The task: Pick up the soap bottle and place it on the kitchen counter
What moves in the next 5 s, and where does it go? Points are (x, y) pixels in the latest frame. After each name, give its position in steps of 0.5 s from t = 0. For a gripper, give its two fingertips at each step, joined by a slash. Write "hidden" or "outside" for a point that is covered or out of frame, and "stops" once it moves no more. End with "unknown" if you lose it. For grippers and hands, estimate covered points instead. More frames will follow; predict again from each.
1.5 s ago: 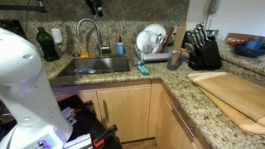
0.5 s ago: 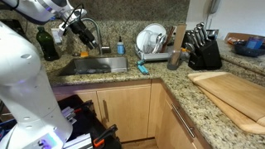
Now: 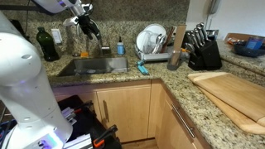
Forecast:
gripper: (99, 39)/(92, 39) (102, 36)/(94, 36) (110, 48)/(101, 51) (111, 43)/(102, 42) (116, 43)/(108, 42) (120, 45)/(113, 43) (122, 49)/(115, 47) (122, 49)/(115, 47) (121, 49)/(114, 47) (123, 49)/(115, 48) (123, 48)/(116, 48)

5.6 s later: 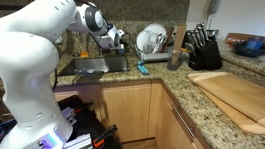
soap bottle with blue label: (121, 47) (120, 47) (120, 47) (123, 46) (122, 47) (117, 40) (124, 35) (129, 39) (130, 49) (142, 63) (156, 81)
gripper: (125, 46)/(117, 47) (123, 44)/(115, 45) (123, 42)/(115, 43) (126, 43)/(120, 43) (126, 43)/(121, 43) (120, 39)/(115, 37) (128, 27)/(123, 27) (132, 36)/(130, 37) (125, 50)/(127, 49) (143, 47)/(145, 43) (179, 50)/(183, 40)

